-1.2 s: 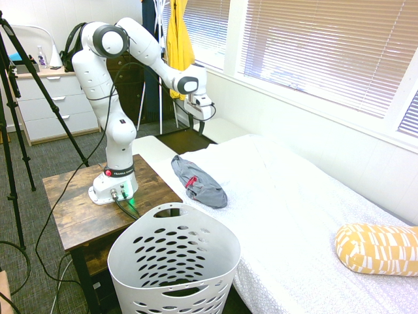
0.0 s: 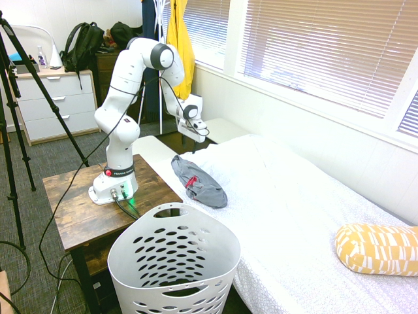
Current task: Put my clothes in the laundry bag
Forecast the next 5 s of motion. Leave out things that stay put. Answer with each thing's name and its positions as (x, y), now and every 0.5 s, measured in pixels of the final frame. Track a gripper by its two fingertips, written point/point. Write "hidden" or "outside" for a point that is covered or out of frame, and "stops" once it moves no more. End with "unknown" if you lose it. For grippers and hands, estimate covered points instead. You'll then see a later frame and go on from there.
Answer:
gray garment with red trim: (200, 184) (200, 184) (200, 184) (200, 184) (200, 185) (200, 185) (201, 185) (201, 184) (204, 175) (210, 161) (217, 146)
gripper: (194, 153)/(185, 148) (190, 168)/(181, 163) (191, 177)/(182, 173) (195, 182)/(185, 178) (195, 184)/(187, 181) (194, 183)/(190, 182) (196, 178)/(196, 178) (197, 168)/(197, 167) (203, 138)/(203, 138) (214, 108)/(214, 107) (221, 72)/(221, 72)

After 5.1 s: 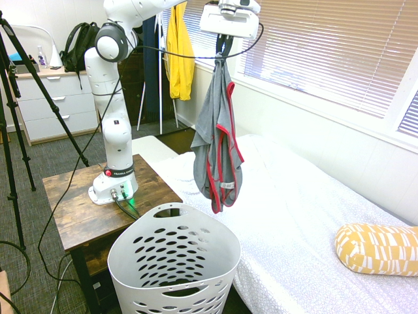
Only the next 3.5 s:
gray garment with red trim: (218, 143) (202, 184) (187, 225) (172, 264) (176, 286) stops
gripper: (219, 66)/(219, 66) (210, 92)/(209, 92) (181, 172)/(181, 171) (170, 214)/(170, 212) (183, 214)/(180, 205) (238, 162)/(230, 151) (234, 130)/(224, 123) (218, 124)/(208, 119)

